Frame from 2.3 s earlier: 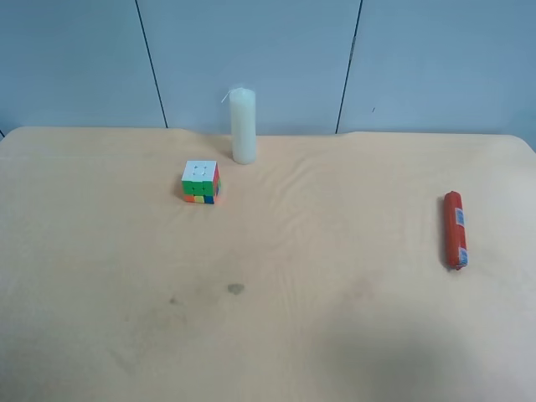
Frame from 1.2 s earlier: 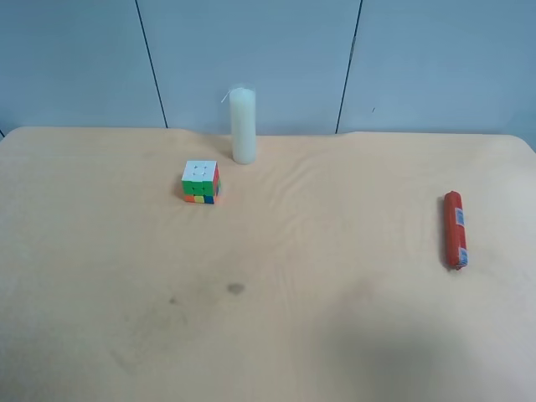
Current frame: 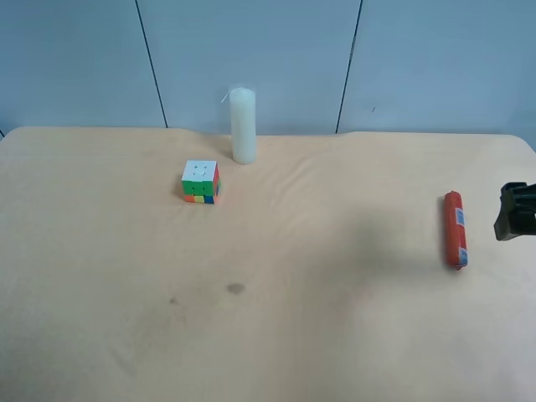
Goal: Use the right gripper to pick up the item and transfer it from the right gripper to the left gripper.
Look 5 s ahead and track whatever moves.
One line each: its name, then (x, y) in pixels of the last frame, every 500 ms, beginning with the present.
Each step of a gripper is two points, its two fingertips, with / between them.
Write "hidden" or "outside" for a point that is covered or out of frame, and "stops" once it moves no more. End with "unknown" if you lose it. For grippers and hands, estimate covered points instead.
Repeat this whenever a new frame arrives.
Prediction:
right gripper: (498, 234)/(534, 238) (481, 233)/(527, 236) (464, 231)/(519, 235) (445, 237)/(504, 242) (429, 248)/(488, 253) (435, 250)/(478, 254) (442, 245)/(474, 247) (447, 244)/(468, 245) (447, 248)/(467, 248) stops

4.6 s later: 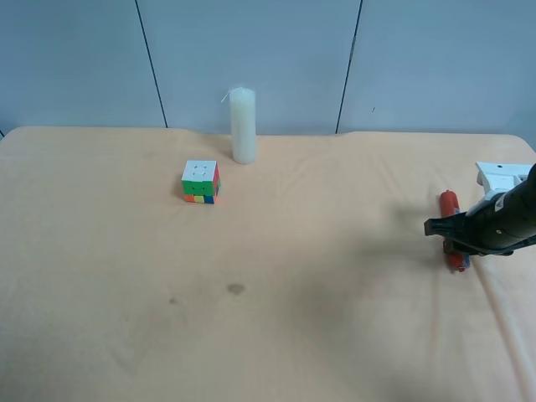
red wrapped sausage: (455, 231) (454, 231) (454, 224) (459, 196) (443, 161) (370, 112) (317, 76) (265, 43) stops
right gripper: (446, 248)/(466, 248) (445, 249)/(467, 249) (446, 249)/(468, 248) (450, 224)/(473, 222) (437, 195)/(459, 192) (375, 159)/(395, 152) (327, 124)/(350, 109) (282, 91)/(307, 67) stops

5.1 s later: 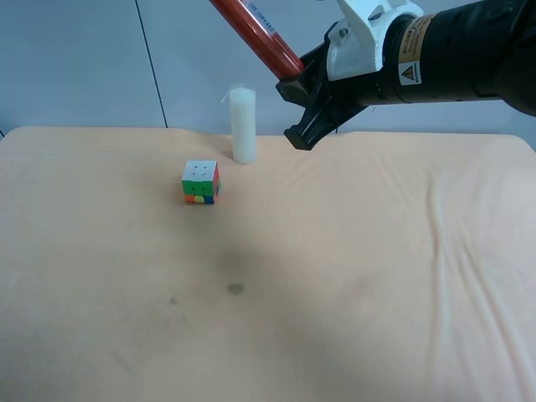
left gripper: outside outside outside outside (72, 64)/(21, 64) (133, 56)/(88, 56) (171, 46)/(128, 46) (181, 37)/(140, 38) (193, 29)/(153, 30) (215, 27)/(180, 25) (229, 23)/(219, 10)

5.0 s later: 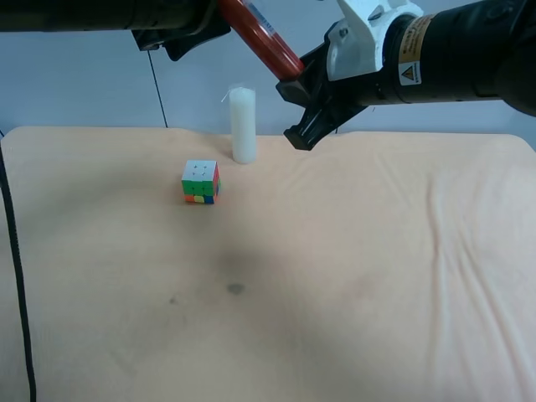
red wrapped sausage: (265, 43) (265, 43) (272, 42) (279, 41) (281, 41) (281, 41) (281, 41) (281, 42) (281, 48) stops
left gripper: (229, 23)/(219, 10) (236, 21)/(231, 7) (242, 15)/(246, 4) (248, 9)/(261, 1) (249, 8)/(264, 0) (249, 8)/(264, 0) (249, 8)/(264, 0) (249, 8)/(266, 0) (250, 12)/(273, 0) stops
right gripper: (281, 91)/(305, 67) (281, 91)/(305, 67) (281, 90)/(306, 66) (282, 88)/(307, 65) (282, 88)/(307, 64) (282, 88)/(307, 64) (282, 88)/(307, 64) (276, 91)/(309, 61) (262, 102)/(326, 40) (309, 72)/(387, 14) (475, 159)/(525, 132)

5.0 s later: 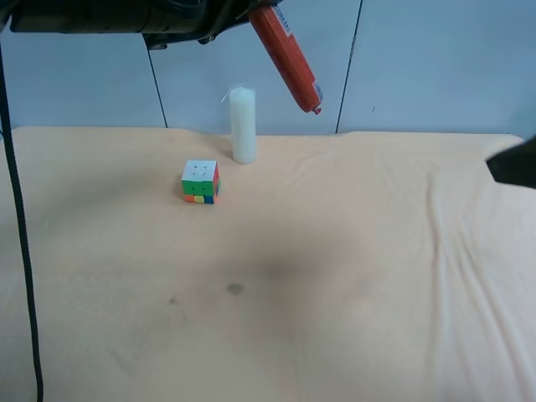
red wrapped sausage: (281, 48) (281, 48) (281, 48) (281, 48) (281, 48) (281, 49) (279, 54) (220, 101) (126, 151) (100, 200) (109, 204)
left gripper: (250, 12)/(273, 0) (250, 12)/(273, 0) (250, 12)/(273, 0) (250, 12)/(273, 0) (250, 12)/(273, 0) (250, 14)/(273, 2) (250, 20)/(274, 9) (205, 79)/(232, 77) (118, 131)/(144, 132) (98, 178)/(120, 181) (108, 183)/(128, 186)

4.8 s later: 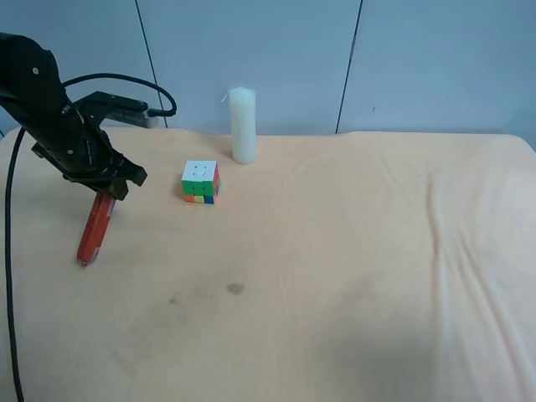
red wrapped sausage: (100, 213) (121, 191) (125, 183) (127, 177) (116, 197) (118, 207) (123, 207) (125, 205) (125, 209) stops
left gripper: (101, 190)/(122, 193) (117, 174)/(137, 176) (119, 166)/(140, 169) (121, 161)/(142, 163) (113, 179)/(133, 182) (116, 188)/(137, 192) (122, 188)/(143, 192) (122, 181)/(148, 187) (115, 173)/(154, 184) (102, 165)/(150, 179) (68, 155)/(110, 159)

